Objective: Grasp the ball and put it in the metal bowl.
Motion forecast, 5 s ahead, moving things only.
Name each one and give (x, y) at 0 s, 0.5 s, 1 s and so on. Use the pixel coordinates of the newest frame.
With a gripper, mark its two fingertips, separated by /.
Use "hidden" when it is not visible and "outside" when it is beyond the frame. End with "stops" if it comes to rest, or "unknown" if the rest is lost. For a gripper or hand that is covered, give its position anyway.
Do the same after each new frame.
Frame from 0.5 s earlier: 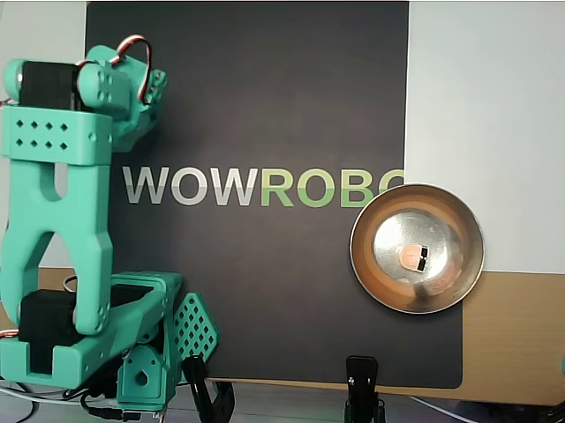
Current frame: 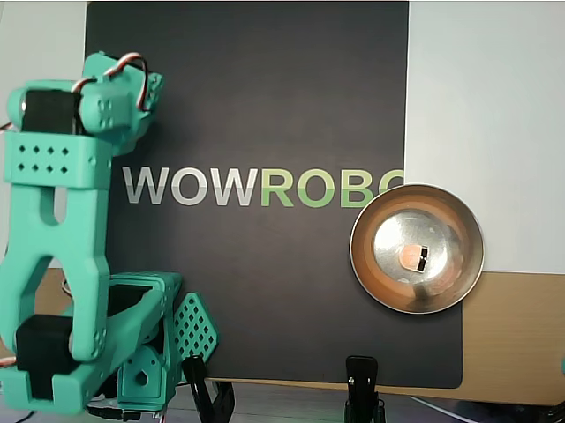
teal gripper: (124, 111)/(109, 112) (133, 116)/(122, 118) (142, 121)/(136, 124) (150, 125)/(145, 128) (156, 130)/(152, 132) (163, 135)/(158, 135) (165, 138)/(161, 138) stops

